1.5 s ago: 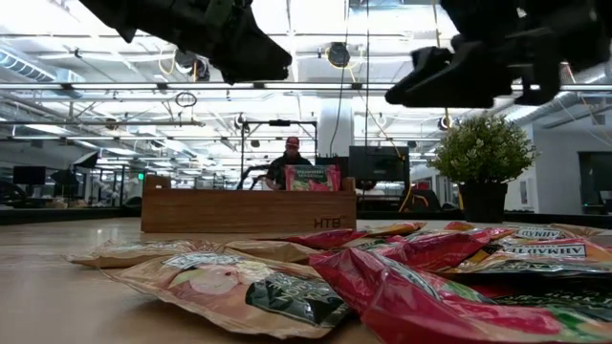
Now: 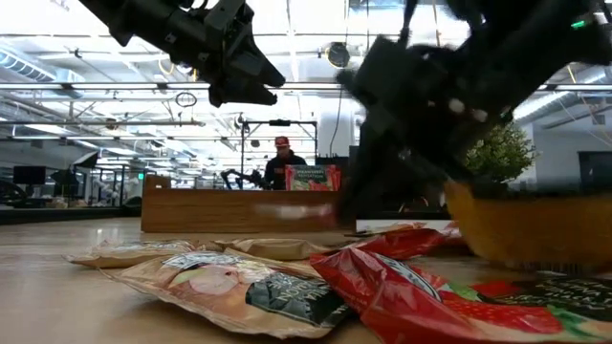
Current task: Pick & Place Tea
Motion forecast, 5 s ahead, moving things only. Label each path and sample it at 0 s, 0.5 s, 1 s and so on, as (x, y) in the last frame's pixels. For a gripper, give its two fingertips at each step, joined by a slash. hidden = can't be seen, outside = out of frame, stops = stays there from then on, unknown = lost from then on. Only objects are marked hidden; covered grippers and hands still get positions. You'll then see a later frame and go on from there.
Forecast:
red strawberry tea bag: (300, 212) (300, 151) (297, 111) (298, 111) (300, 116) (304, 122) (312, 157) (315, 179) stops
yellow-orange tea bag: (535, 229) (539, 259) stops
robot's left gripper: (280, 100)/(287, 83) (278, 103)/(289, 80) (289, 120)/(302, 97) (295, 112)/(304, 96) (301, 101)/(301, 101) (302, 96)/(302, 96) (317, 141)/(317, 141) (317, 162)/(317, 162) (317, 161)/(317, 162) (318, 156)/(320, 159) (310, 88)/(315, 85)
robot's right gripper: (334, 218)/(334, 218) (340, 162)/(340, 162) (317, 122)/(317, 122) (317, 120)/(317, 120) (315, 122)/(316, 119) (377, 122)/(380, 119) (400, 120)/(401, 120) (401, 124)/(402, 122) (401, 126)/(402, 125) (401, 126)/(403, 125) (398, 121)/(399, 120)

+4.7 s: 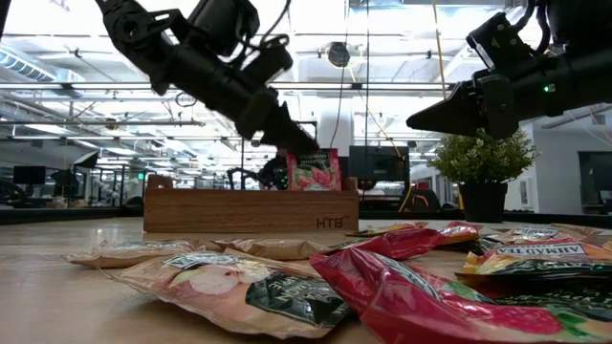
robot's left gripper: (317, 142)/(321, 146) (291, 49)/(293, 42) (240, 50)/(240, 40) (235, 66)/(234, 57) stops
robot's right gripper: (401, 126)/(403, 125) (363, 104)/(363, 104) (308, 160)/(308, 160) (312, 200)/(312, 200) (317, 181)/(317, 181) (330, 185)/(330, 185) (328, 206)/(328, 206) (329, 226)/(329, 226) (315, 224)/(315, 224) (312, 206)/(312, 206) (309, 199)/(309, 199)

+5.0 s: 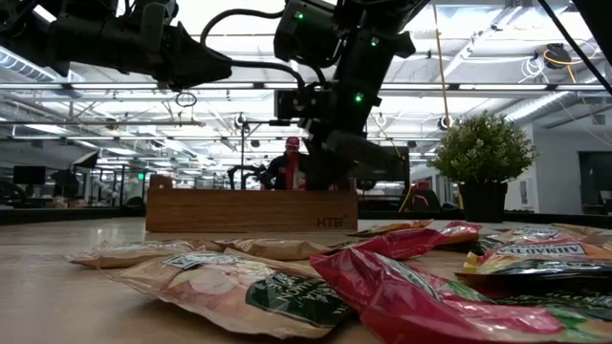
red strawberry tea bag: (392, 245) (392, 245) (392, 245) (390, 245) (387, 245) (384, 246) (349, 211) (337, 125) (327, 173) (325, 176) (324, 180)
robot's right gripper: (309, 199)/(309, 199) (310, 201)/(310, 201) (307, 165)/(307, 165) (388, 109)/(379, 112) (445, 199)/(395, 182) (407, 268)/(378, 249) (367, 204)/(367, 204) (327, 136)/(327, 136) (325, 180)/(326, 177) (319, 177)/(321, 166) (314, 173)/(317, 161)

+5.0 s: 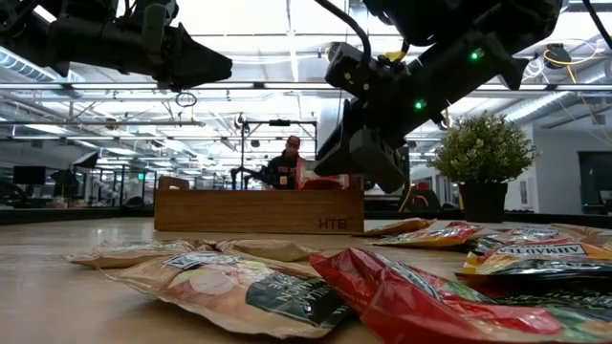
red strawberry tea bag: (324, 180) (325, 178) (325, 178) (324, 181) (321, 181) (314, 173) (312, 172) (313, 175) stops
robot's right gripper: (314, 173)/(317, 161) (308, 151)/(308, 151) (330, 160)/(330, 160) (319, 175)/(319, 175) (311, 204)/(311, 204) (317, 181)/(317, 181) (309, 110)/(309, 109) (320, 165)/(318, 163) (320, 157)/(319, 156) (321, 137)/(322, 137) (321, 159)/(322, 160)

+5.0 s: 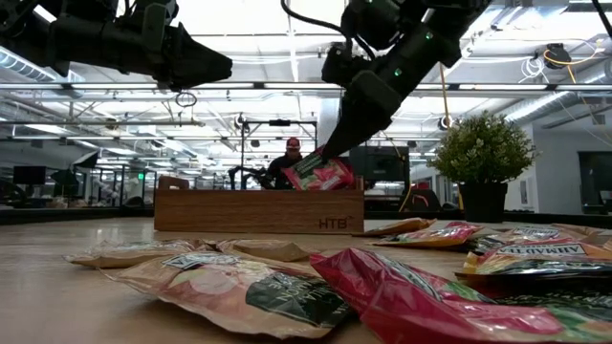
red strawberry tea bag: (459, 304) (459, 304) (459, 304) (459, 304) (459, 304) (459, 304) (459, 304) (457, 304) (456, 305) (392, 306) (317, 308)
yellow-orange tea bag: (538, 261) (538, 261) (538, 261) (538, 261) (538, 261) (538, 261) (538, 261) (515, 260) (498, 260) (494, 259) (490, 259)
beige vanilla cinnamon tea bag: (234, 290) (234, 290) (234, 290) (234, 290) (234, 290) (234, 290) (234, 290) (234, 290) (234, 290) (223, 285) (222, 280)
shiny beige and black tea bag: (555, 296) (555, 296) (555, 296) (555, 296) (555, 296) (555, 296) (555, 296) (563, 295) (569, 301) (552, 301) (533, 296)
robot's right gripper: (321, 159)/(322, 160) (317, 155)/(317, 155) (327, 159)/(327, 159) (335, 164)/(335, 164) (336, 164)/(340, 158) (341, 133)/(343, 126) outside/(501, 91) (601, 295)/(475, 204) (610, 327)/(477, 226) (536, 272)/(426, 173) (504, 272)/(397, 174)

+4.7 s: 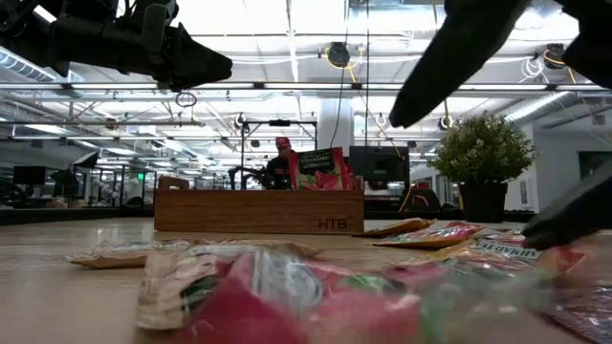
red strawberry tea bag: (349, 306) (296, 309) (242, 312) (191, 313) (141, 311) (92, 309) (62, 308) (62, 308) (73, 299) (128, 254) (184, 209)
yellow-orange tea bag: (491, 259) (488, 259) (485, 258) (482, 258) (480, 258) stops
beige vanilla cinnamon tea bag: (215, 282) (226, 279) (237, 277) (241, 276) (234, 278) (226, 280) (222, 281) (222, 281) (227, 279) (254, 270) (281, 262)
shiny beige and black tea bag: (540, 298) (527, 295) (515, 292) (507, 290) stops
robot's left gripper: (234, 71)/(235, 63) (234, 71)/(235, 63) (234, 71)/(235, 63) (234, 71)/(235, 63) (234, 71)/(235, 63) (234, 71)/(235, 63) (235, 56)/(235, 41) outside (47, 113)/outside (193, 256)/(135, 315) (168, 274)/(152, 289)
robot's right gripper: (495, 248)/(395, 151) outside/(459, 227) (438, 337)/(335, 237) (374, 202)/(294, 140) outside/(227, 273) (194, 178)/(188, 161) (417, 54)/(340, 74) outside outside outside outside

